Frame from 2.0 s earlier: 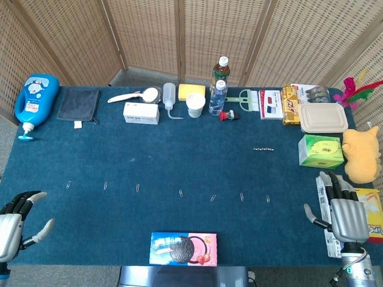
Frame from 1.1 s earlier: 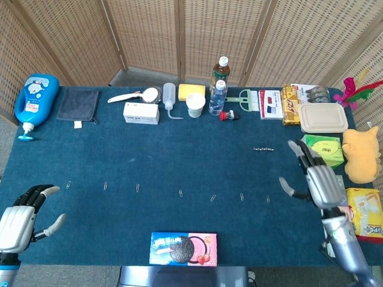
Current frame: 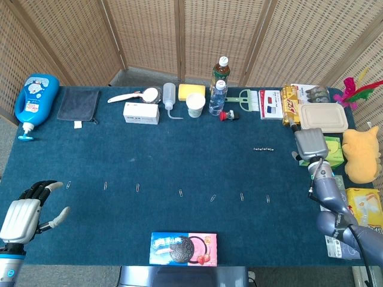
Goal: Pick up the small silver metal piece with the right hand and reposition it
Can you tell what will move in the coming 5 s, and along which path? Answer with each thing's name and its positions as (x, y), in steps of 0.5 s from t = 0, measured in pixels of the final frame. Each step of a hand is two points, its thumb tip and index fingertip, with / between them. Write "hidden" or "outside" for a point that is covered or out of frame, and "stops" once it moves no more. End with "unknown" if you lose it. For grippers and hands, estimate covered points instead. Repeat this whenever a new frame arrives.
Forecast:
small silver beaded metal rod: (264, 149) (264, 149) (264, 149) (264, 149) (264, 149) (264, 149) (264, 149) (263, 149) (262, 148) (260, 145) (254, 154)
right robot hand: (293, 153)/(290, 118) (281, 152)/(280, 129) (275, 151)/(274, 134) (270, 149)/(269, 136) (267, 150)/(266, 140) (267, 151)/(267, 143) (266, 151)/(266, 145) (266, 151)/(266, 145) (265, 150)/(265, 144) (263, 147)/(263, 142) (259, 155)/(257, 148)

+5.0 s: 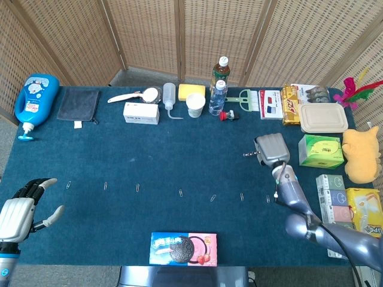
small silver beaded metal rod: (254, 154) (272, 180) (274, 193) (274, 197) (274, 195) (257, 193) (246, 193) (247, 191) (238, 191) (226, 191) (224, 191)
silver paper clip: (268, 199) (268, 199) (268, 199) (268, 199) (268, 197) (252, 195) (241, 195) (242, 193) (233, 194) (221, 193) (220, 194)
silver paper clip: (242, 197) (242, 197) (242, 197) (242, 197) (242, 197) (242, 197) (242, 197) (242, 197) (232, 197) (221, 197) (220, 198)
right robot hand: (259, 155)/(257, 148) (278, 181)/(275, 175) (279, 194)/(277, 188) (278, 197)/(275, 192) (277, 196)/(275, 190) (262, 194)/(259, 188) (248, 194)/(246, 188) (250, 192)/(247, 187) (242, 191)/(239, 186) (231, 190)/(228, 185) (228, 191)/(225, 186)

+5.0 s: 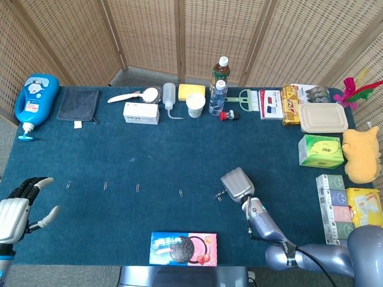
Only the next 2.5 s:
small silver beaded metal rod: (224, 191) (225, 182) (238, 160) (244, 153) stops
silver paper clip: (220, 194) (220, 184) (232, 161) (238, 154) stops
silver paper clip: (220, 198) (221, 188) (233, 165) (238, 157) (234, 158) (233, 158)
silver paper clip: (217, 197) (218, 187) (229, 163) (235, 155) (232, 153) (231, 152)
left robot hand: (59, 207)/(53, 179) (59, 207)/(54, 179) (59, 208)/(53, 180) (60, 208)/(55, 182) (61, 209)/(56, 183) (60, 213)/(54, 188)
right robot hand: (228, 191)/(225, 186) (230, 182)/(227, 177) (244, 161)/(242, 155) (249, 155)/(248, 149) (244, 151)/(244, 128) (260, 153)/(262, 122)

